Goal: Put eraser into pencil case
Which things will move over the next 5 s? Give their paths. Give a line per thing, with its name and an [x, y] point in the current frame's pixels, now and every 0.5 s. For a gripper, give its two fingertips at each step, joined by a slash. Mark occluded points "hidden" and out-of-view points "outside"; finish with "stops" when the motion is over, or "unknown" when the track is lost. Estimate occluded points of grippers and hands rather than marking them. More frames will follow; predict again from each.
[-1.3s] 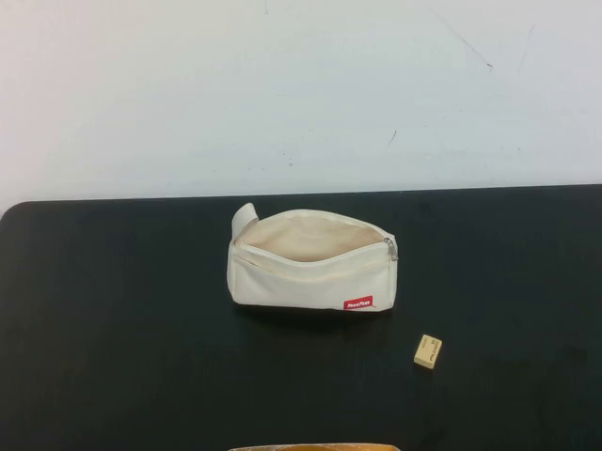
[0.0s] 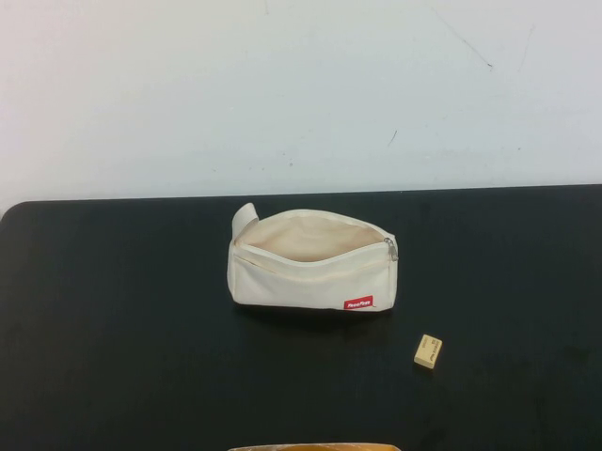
robot's right gripper: outside outside outside outside outside outside outside outside [470, 343]/[494, 328] [425, 357]/[456, 332] [410, 373]/[438, 347]

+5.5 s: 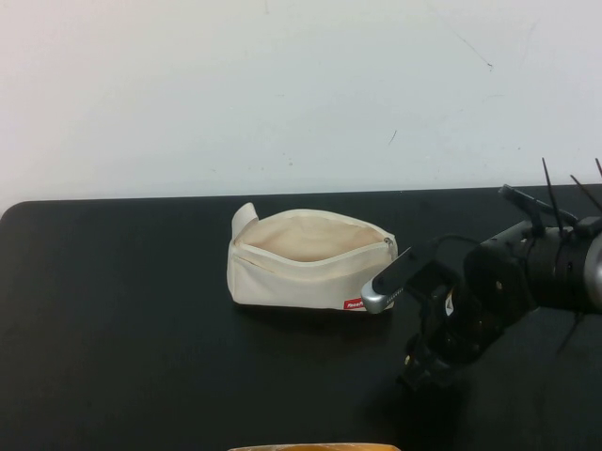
small yellow eraser: [420, 357] hidden [356, 210] hidden hidden hidden hidden hidden hidden hidden hidden
robot's right gripper: [420, 375]/[437, 359] [443, 355]/[460, 336] [357, 228]/[375, 212] [305, 223]/[331, 204] [367, 170]/[368, 169] [344, 98]/[344, 98] [414, 124]/[414, 124] outside outside outside outside

